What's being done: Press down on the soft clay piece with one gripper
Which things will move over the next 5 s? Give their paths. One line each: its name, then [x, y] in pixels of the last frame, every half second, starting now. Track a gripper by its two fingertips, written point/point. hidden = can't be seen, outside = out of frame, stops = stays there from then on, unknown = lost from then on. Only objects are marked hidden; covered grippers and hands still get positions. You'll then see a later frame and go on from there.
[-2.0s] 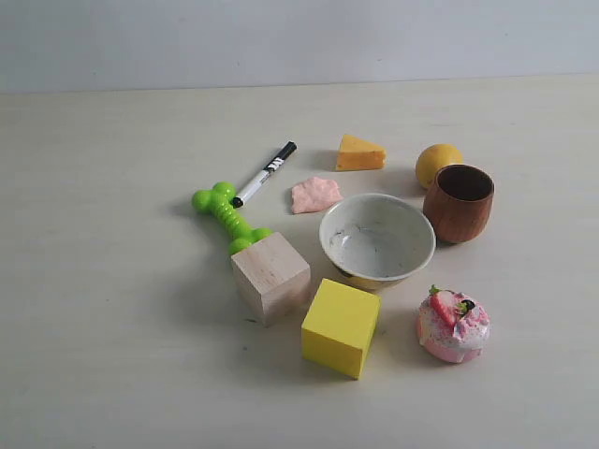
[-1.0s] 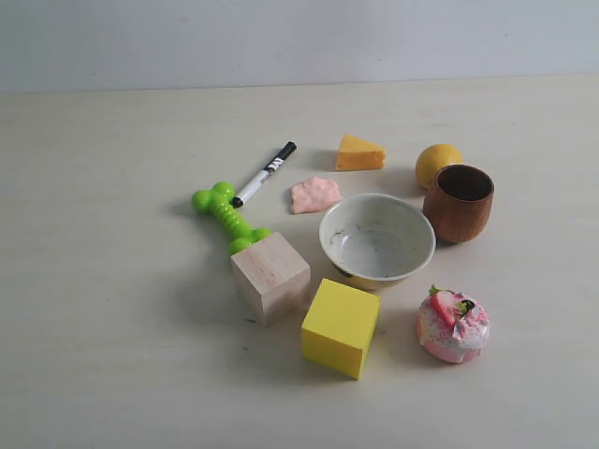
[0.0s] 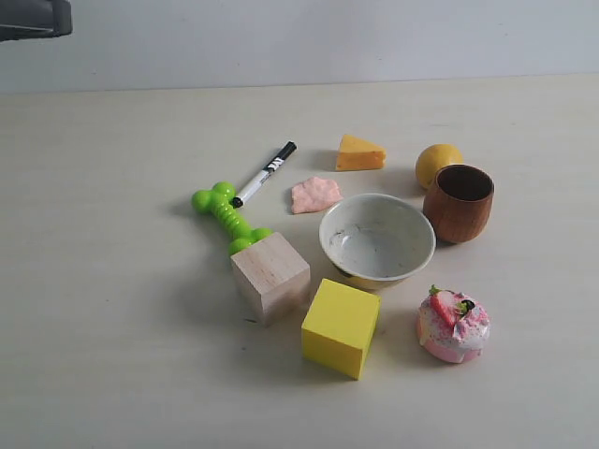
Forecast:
robot's left gripper: [76, 17]/[76, 17] outside [241, 62]/[242, 62] [308, 121]/[309, 122] [318, 150]/[318, 150] [326, 144]/[327, 144] [327, 143]/[327, 143] [330, 154]/[330, 155] [341, 159]/[341, 160] [322, 156]/[323, 156] [318, 175]/[318, 175]

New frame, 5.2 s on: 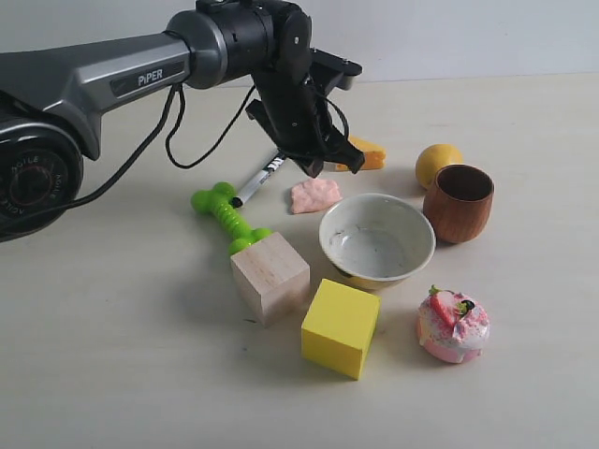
robot's left gripper: [319, 174]/[320, 174] [319, 175]/[319, 176] [316, 191]/[316, 191] [314, 197]/[315, 197] [309, 200]/[309, 200] [309, 206]/[310, 206] [309, 208]/[310, 208] [309, 209]/[310, 209] [309, 210]/[309, 210] [307, 199]/[308, 199] [300, 188]/[301, 188]

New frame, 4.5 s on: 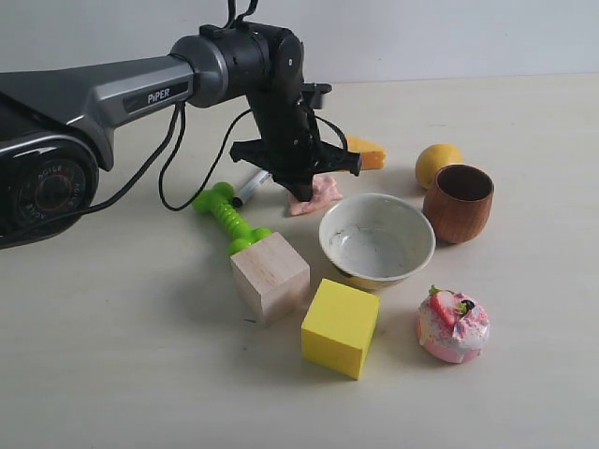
robot's left gripper: [307, 199]/[308, 199] [300, 188]/[301, 188] [298, 187]/[309, 189] [297, 188]/[317, 191] [309, 190]/[309, 190] [304, 203]/[304, 203] [304, 201]/[304, 201] [309, 181]/[310, 182] [300, 165]/[301, 165] [183, 135]/[184, 135] [50, 9]/[51, 9]

